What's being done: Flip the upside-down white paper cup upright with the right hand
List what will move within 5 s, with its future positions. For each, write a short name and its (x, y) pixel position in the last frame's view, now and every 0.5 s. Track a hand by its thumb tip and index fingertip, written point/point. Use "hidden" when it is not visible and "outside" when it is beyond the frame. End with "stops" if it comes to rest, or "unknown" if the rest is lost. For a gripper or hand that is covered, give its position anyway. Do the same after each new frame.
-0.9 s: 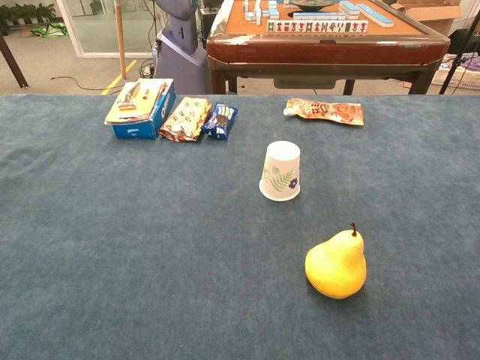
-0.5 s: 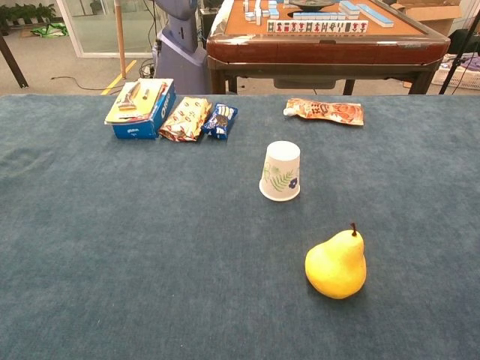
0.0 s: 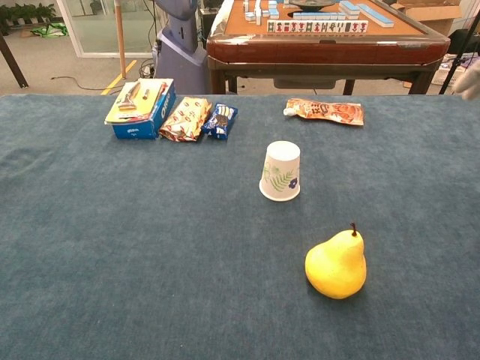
white paper cup with floral print: (281, 171) (281, 171) (281, 171) (281, 171) (283, 172) (317, 147) (325, 155) (318, 165) (304, 162) stops
five-fingered robot hand: (478, 129)/(454, 90) (377, 149)/(346, 108) (311, 166)/(280, 127) (297, 168)/(273, 141) (295, 169)/(278, 146) (327, 145)/(304, 125) (339, 158)/(294, 132) (337, 170)/(283, 132) (333, 163)/(294, 120) (328, 163)/(294, 130) (322, 166)/(296, 142)

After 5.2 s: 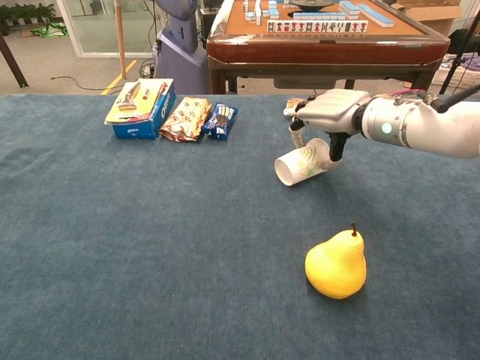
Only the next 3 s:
white paper cup with floral print: (304, 162) (311, 146) (323, 133) (324, 144) (325, 151) stops
five-fingered robot hand: (322, 166)/(301, 147) (327, 143)/(306, 131) (335, 124)/(311, 116) (337, 131)/(300, 117) (343, 128)/(274, 97) (384, 128)/(331, 67) outside

